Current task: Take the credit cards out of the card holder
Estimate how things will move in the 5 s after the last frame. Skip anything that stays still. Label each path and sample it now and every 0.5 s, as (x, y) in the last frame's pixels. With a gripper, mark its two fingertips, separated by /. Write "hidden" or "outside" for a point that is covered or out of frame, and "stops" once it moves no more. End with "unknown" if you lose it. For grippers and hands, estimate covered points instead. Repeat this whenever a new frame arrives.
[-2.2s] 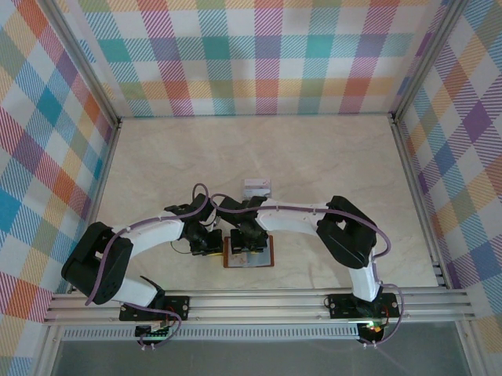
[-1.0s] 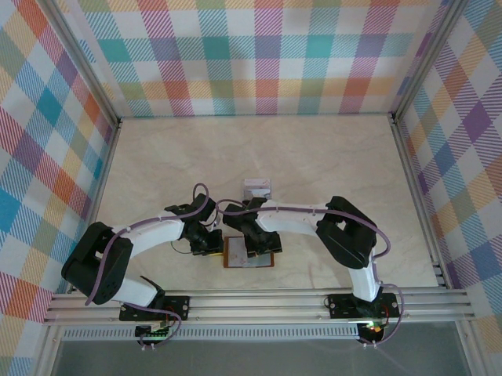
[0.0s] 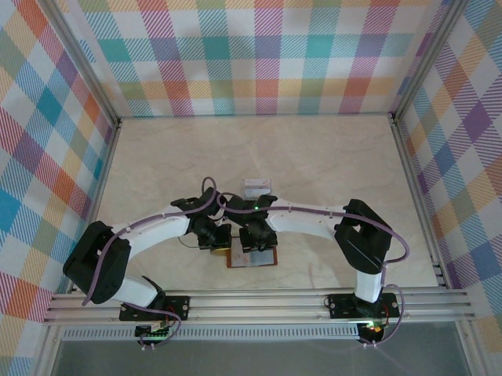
robot's left gripper: (228, 247)/(229, 247) (230, 250)/(230, 250) (229, 252)/(229, 252) (225, 252)/(225, 252) (222, 253)/(222, 253) (221, 254)/(221, 254) (221, 254)/(221, 254) (221, 253)/(221, 253) (222, 252)/(222, 252) (221, 252)/(221, 252) (226, 252)/(226, 252)
robot's right gripper: (250, 249)/(262, 247) (245, 253)/(251, 253) (235, 253)/(239, 253) (234, 254)/(236, 254) (233, 255)/(235, 256) (233, 255)/(236, 255) (238, 252)/(248, 252) (238, 253)/(248, 252) (233, 252)/(243, 253) (228, 252)/(238, 253) (237, 243)/(244, 244)

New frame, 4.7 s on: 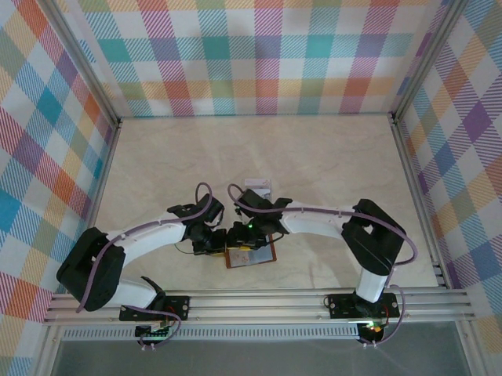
robot's left gripper: (222, 251)/(222, 251) (229, 253)/(230, 253) stops
robot's right gripper: (230, 246)/(239, 247) (238, 245)/(245, 246) (239, 248)/(246, 249) (242, 248)/(248, 249) (243, 246)/(249, 247) (245, 247)/(251, 248) (243, 249)/(250, 249) (243, 250)/(249, 251) (243, 248)/(247, 249) (245, 248)/(246, 249) (249, 244)/(249, 244)

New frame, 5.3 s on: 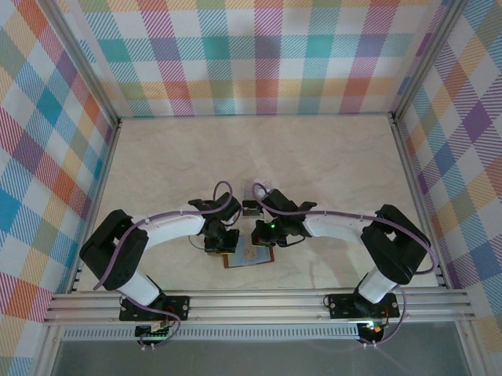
pale pink credit card: (249, 247) (257, 230) hidden (255, 185) (256, 184) (257, 183) stops
robot's left gripper: (230, 252)/(231, 252) (226, 240)/(226, 240) (211, 240)/(212, 240) (209, 244)/(211, 243) (212, 243)/(213, 243) (212, 244)/(214, 244) (213, 244)/(215, 244) (213, 245)/(215, 244) (215, 239)/(217, 239) (205, 214)/(225, 211) (165, 187)/(192, 181)
robot's right gripper: (254, 243)/(254, 243) (260, 225)/(261, 225) (265, 200)/(265, 199) (255, 180)/(255, 179) (255, 178)/(255, 177) (258, 181)/(258, 180) (260, 176)/(260, 176) (261, 184)/(261, 178) (259, 172)/(260, 164) (279, 178)/(295, 156) (323, 190)/(349, 184)

